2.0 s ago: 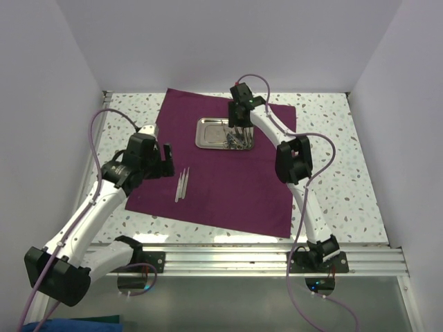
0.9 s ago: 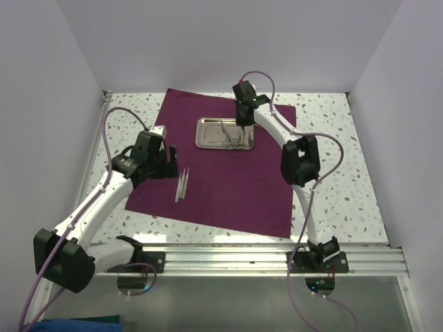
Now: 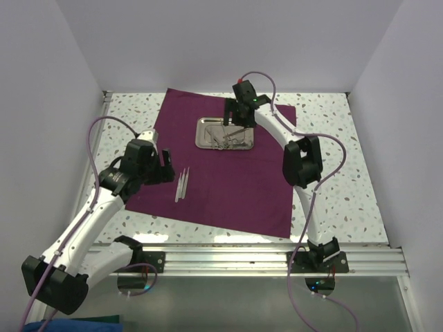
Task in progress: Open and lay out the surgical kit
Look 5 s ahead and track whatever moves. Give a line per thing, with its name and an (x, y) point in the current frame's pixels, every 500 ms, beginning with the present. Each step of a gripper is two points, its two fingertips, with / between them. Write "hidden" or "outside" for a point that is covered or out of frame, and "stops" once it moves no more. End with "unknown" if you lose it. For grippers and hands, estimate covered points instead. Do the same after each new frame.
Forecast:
broad steel tweezers: (235, 133) (191, 140) (187, 141) stops
thin open tweezers: (237, 141) (237, 141) (237, 141) (238, 139) (245, 134) (258, 150) (271, 195) (267, 207) (264, 211) stops
slim steel tweezers: (237, 140) (237, 140) (237, 140) (239, 139) (245, 135) (255, 128) (262, 124) stops
robot's left gripper: (154, 175)/(174, 173) (152, 181)/(172, 179) (152, 182)/(172, 180) (153, 183)/(173, 181) (152, 182)/(172, 180) (158, 164)/(177, 161) (178, 143)/(193, 135) (182, 144)/(195, 135) (180, 141)/(191, 133) (181, 144)/(189, 137) (181, 145)/(186, 141)
robot's right gripper: (226, 125)/(244, 126) (229, 135)/(246, 136) (227, 130)/(244, 131) (240, 132)/(241, 132) (241, 130)/(242, 130) (263, 149)/(263, 149) (270, 192)/(270, 192) (261, 206)/(276, 209) (260, 193)/(276, 195) (267, 198)/(284, 200) (270, 200)/(287, 202)

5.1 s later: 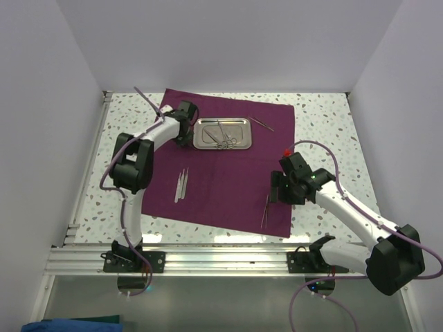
broad steel tweezers: (184, 142) (185, 142) (222, 156) (251, 187) (267, 202) (270, 205) stops
robot's left gripper: (181, 144)/(184, 142) (182, 140)/(182, 140) (212, 136)/(212, 136) (252, 185)/(252, 185) (269, 200)/(269, 200) (267, 203)/(273, 204) (254, 186)/(262, 188) (191, 175)/(200, 173) (174, 178)/(186, 176) (173, 173)/(184, 173) (167, 170)/(179, 169)
robot's right gripper: (270, 201)/(287, 202) (272, 200)/(288, 201) (275, 175)/(297, 178) (285, 167)/(311, 172) (294, 168)/(321, 173) (292, 167)/(320, 173) (273, 138)/(300, 142) (254, 107)/(274, 109) (252, 115)/(272, 116) (254, 126)/(272, 125) (258, 126)/(268, 125)

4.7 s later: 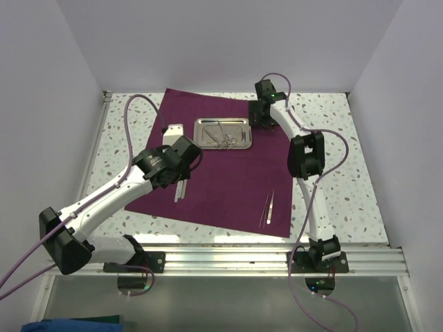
slim steel tweezers: (262, 124) (262, 124) (266, 128) (258, 162) (268, 203) (266, 210) stops
robot's left gripper: (170, 171)/(182, 170) (167, 170)/(179, 169) (175, 164)/(186, 163) (190, 140)/(204, 139) (206, 122)/(218, 121) (209, 126)/(221, 125) (211, 125)/(221, 124) (207, 135)/(217, 132) (210, 138)/(216, 136) (213, 137)/(213, 137) (217, 133)/(217, 133)
robot's right gripper: (255, 126)/(273, 126) (262, 125)/(262, 125) (268, 129)/(268, 129) (258, 165)/(258, 165) (268, 203)/(268, 203) (265, 209)/(271, 212) (265, 184)/(285, 190) (280, 183)/(306, 188) stops

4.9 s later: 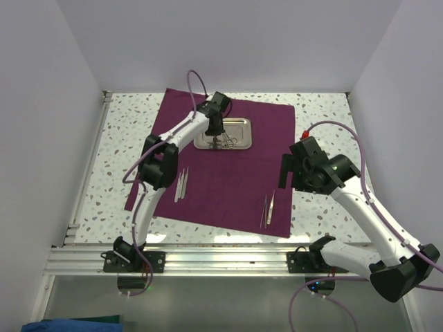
straight steel scissors: (215, 135) (215, 127) (219, 164) (221, 178) (222, 192) (223, 197) stops
slender steel scissors: (224, 136) (224, 136) hidden (224, 136) (224, 136) (224, 136) (224, 136) (224, 136) (225, 135) (220, 132) (211, 154)
robot's left gripper: (216, 134)/(216, 134) (216, 123)/(216, 123) (220, 160)/(220, 160) (224, 175)/(224, 175) (221, 189)/(227, 190) (227, 135)/(237, 134) (220, 133)/(228, 133) (223, 133)/(227, 133) (226, 132)/(226, 132) (224, 120)/(224, 120) (214, 161)/(214, 161)

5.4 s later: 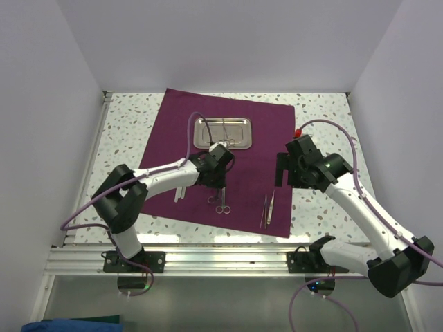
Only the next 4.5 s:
ring-handled steel forceps: (225, 133) (225, 133) (225, 133) (225, 133) (224, 132) (219, 132) (215, 134) (210, 142) (214, 176) (217, 196)
robot's left gripper: (219, 185)/(221, 185) (228, 153)/(239, 153) (222, 128)/(232, 128) (222, 121)/(232, 121) (220, 122)/(224, 122) (220, 124)/(220, 124) (218, 125)/(218, 125) (214, 112)/(214, 112) (221, 179)/(221, 179) (215, 171)/(236, 172)
robot's right gripper: (279, 182)/(306, 184) (285, 183)/(312, 187) (292, 187)/(319, 193) (290, 190)/(318, 194) (289, 189)/(317, 193) (289, 188)/(316, 191) (288, 188)/(315, 192) (287, 187)/(313, 191) (283, 191)/(309, 193) (282, 184)/(308, 187)

